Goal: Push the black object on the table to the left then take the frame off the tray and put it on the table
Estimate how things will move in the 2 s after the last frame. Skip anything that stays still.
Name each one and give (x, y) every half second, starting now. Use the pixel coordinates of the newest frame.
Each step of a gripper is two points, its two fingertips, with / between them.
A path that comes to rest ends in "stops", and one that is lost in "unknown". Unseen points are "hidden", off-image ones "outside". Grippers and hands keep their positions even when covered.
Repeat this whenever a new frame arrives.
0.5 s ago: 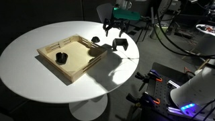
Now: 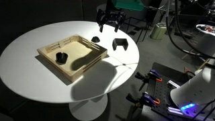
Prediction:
gripper: (115, 32)/(101, 32) (119, 27)/(105, 29) (123, 18)/(111, 23) (123, 11)/(111, 16) (125, 8)/(112, 10)

